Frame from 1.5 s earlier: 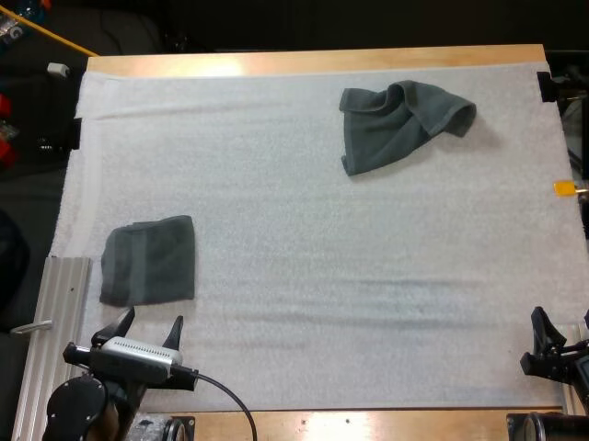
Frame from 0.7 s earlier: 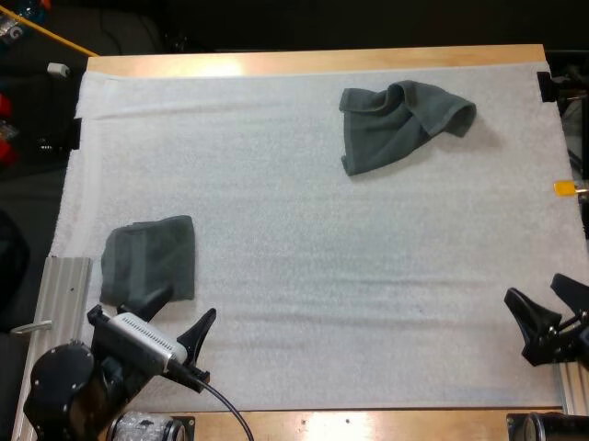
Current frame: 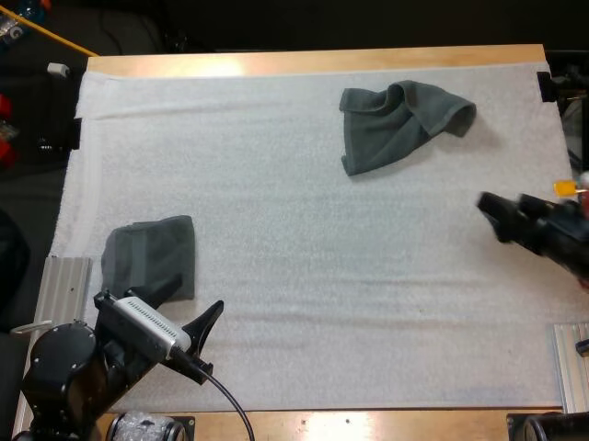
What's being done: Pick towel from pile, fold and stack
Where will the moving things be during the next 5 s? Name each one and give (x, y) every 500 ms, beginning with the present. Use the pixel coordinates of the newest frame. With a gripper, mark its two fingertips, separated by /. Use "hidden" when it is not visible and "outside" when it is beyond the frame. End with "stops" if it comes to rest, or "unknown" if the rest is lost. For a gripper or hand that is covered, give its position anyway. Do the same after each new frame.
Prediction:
dark grey towel: (399, 124) (399, 124) (399, 124) (399, 124) (399, 122) (385, 134) (387, 160) (426, 227) (412, 318) (385, 309) (358, 273)
robot's left gripper: (182, 283)/(219, 304) (182, 283)/(219, 304) (184, 284)/(220, 306) (191, 289)/(225, 312) (193, 290)/(226, 313) (193, 290)/(226, 314) (193, 290)/(226, 314) (193, 296)/(227, 319) stops
robot's right gripper: (479, 201)/(521, 190) (422, 157)/(460, 163) (400, 144)/(431, 160) (386, 140)/(407, 163) (383, 130)/(400, 151) (378, 142)/(378, 143) (399, 122)/(399, 122) (431, 192)/(431, 192) (414, 290)/(414, 290) (379, 275)/(379, 275) (312, 205)/(334, 190)

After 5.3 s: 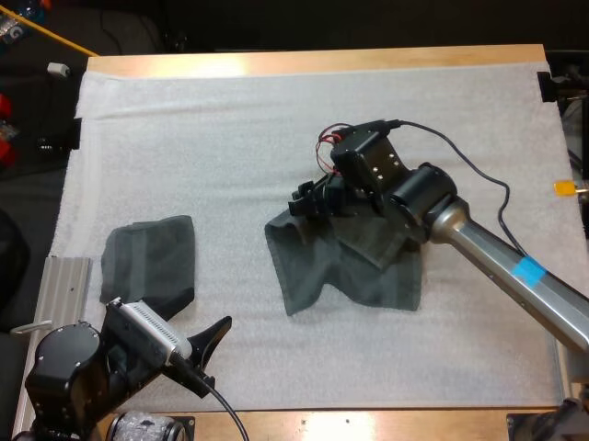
dark grey towel: (342, 252) (342, 252) (342, 252) (342, 252) (342, 252) (342, 252) (342, 252) (342, 252) (348, 261) (352, 266) (352, 266)
robot's left gripper: (194, 298)/(227, 320) (194, 298)/(227, 320) (194, 298)/(227, 320) (194, 303)/(227, 325) (195, 313)/(228, 333) (197, 333)/(229, 350) (197, 334)/(229, 351) (201, 336)/(232, 354) (220, 338)/(248, 360) (278, 326)/(304, 345) (284, 312)/(313, 330)
robot's right gripper: (303, 196)/(337, 173) (341, 224)/(378, 198) (403, 243)/(446, 215) (438, 269)/(484, 242) (429, 304)/(472, 288) (414, 303)/(447, 297) (404, 302)/(429, 300) (411, 298)/(415, 298) (434, 318)/(437, 317) stops

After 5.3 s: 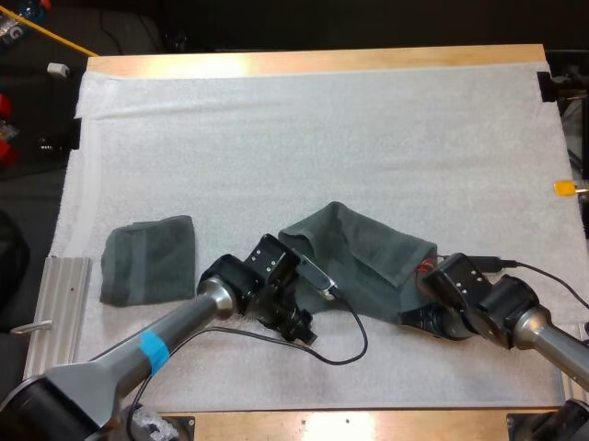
dark grey towel: (352, 266) (352, 266) (354, 267) (353, 268) (349, 276) (345, 295) (335, 300) (327, 273) (325, 252) (324, 230) (320, 225)
robot's left gripper: (289, 305)/(317, 322) (287, 306)/(304, 316) (297, 307)/(298, 307) (298, 290)/(299, 291) (274, 287)/(275, 287) (257, 276)/(257, 277) (253, 283)/(253, 284) (279, 220)/(279, 220) (275, 194)/(275, 194) (265, 161)/(265, 161) (259, 148)/(271, 151)
robot's right gripper: (438, 318)/(441, 317) (439, 316)/(443, 315) (439, 316)/(443, 315) (435, 298)/(439, 296) (446, 260)/(450, 258) (431, 283)/(435, 281) (429, 294)/(433, 291) (400, 222)/(404, 220) (410, 201)/(413, 200) (392, 166)/(395, 166) (359, 171)/(383, 171)

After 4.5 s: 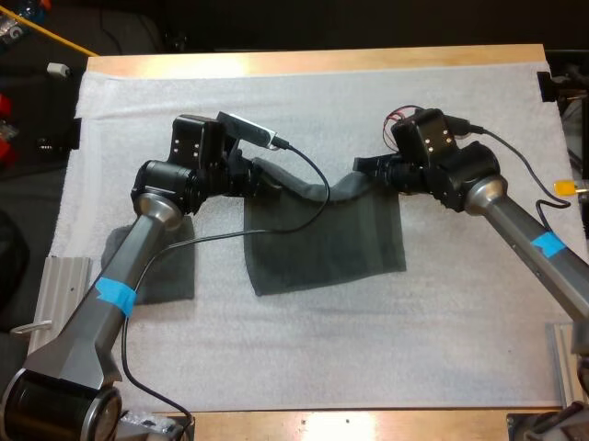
dark grey towel: (324, 230) (320, 225) (316, 220) stops
robot's left gripper: (265, 161)/(265, 161) (259, 148)/(271, 151) (243, 170)/(280, 177) (218, 183)/(258, 192) (191, 210)/(235, 220) (183, 253)/(227, 263) (191, 301)/(231, 309) (199, 309)/(238, 317) (204, 311)/(241, 319) stops
robot's right gripper: (392, 166)/(395, 166) (359, 171)/(383, 171) (355, 153)/(382, 147) (385, 183)/(414, 170) (411, 198)/(441, 183) (434, 228)/(465, 213) (440, 276)/(471, 265) (422, 272)/(451, 267) (395, 265)/(421, 268) (391, 254)/(408, 260) (401, 260)/(403, 260)

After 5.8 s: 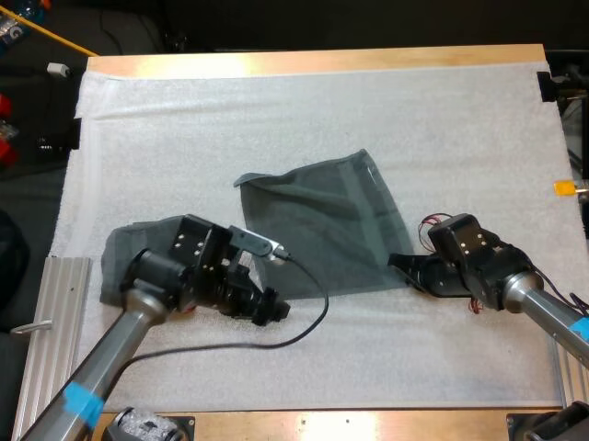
dark grey towel: (325, 229) (325, 229) (325, 229) (325, 229) (325, 229) (325, 229) (325, 229) (325, 229) (331, 237) (336, 262) (334, 263)
robot's left gripper: (260, 292)/(293, 300) (266, 295)/(300, 297) (274, 288)/(306, 290) (279, 280)/(307, 282) (292, 279)/(295, 279) (292, 281)/(293, 281) (282, 278)/(309, 276) (297, 275)/(307, 273) (291, 295)/(291, 295) (283, 315)/(284, 315) (284, 315)/(285, 316)
robot's right gripper: (417, 275)/(419, 275) (418, 275)/(420, 275) (418, 275)/(420, 275) (418, 275)/(420, 275) (418, 275)/(420, 275) (418, 275)/(420, 275) (418, 275)/(420, 275) (418, 276)/(420, 276) (425, 278)/(427, 278) (423, 302)/(425, 301) (409, 305)/(411, 304)

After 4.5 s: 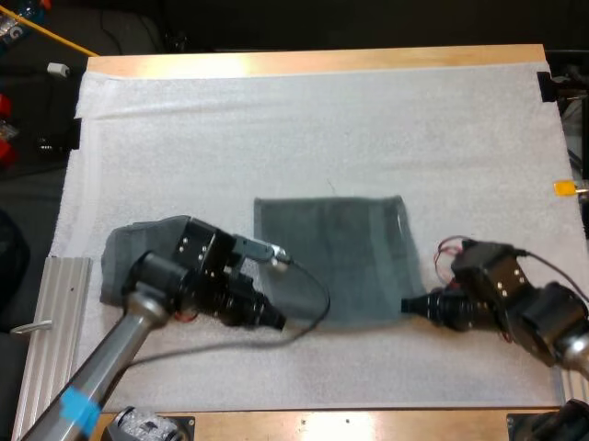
robot's left gripper: (283, 315)/(284, 315) (284, 315)/(285, 316) (283, 285)/(283, 285) (274, 262)/(274, 262) (265, 258)/(273, 255) (259, 228)/(279, 226) (233, 258)/(261, 262) (219, 301)/(247, 308) (219, 301)/(247, 308) (218, 308)/(246, 314) (218, 308)/(246, 314)
robot's right gripper: (423, 302)/(425, 301) (409, 305)/(411, 304) (400, 260)/(402, 261) (408, 252)/(410, 253) (401, 238)/(410, 242) (380, 203)/(411, 201) (428, 250)/(467, 240) (456, 276)/(498, 264) (432, 252)/(471, 241) (429, 238)/(458, 239) (415, 244)/(440, 246)

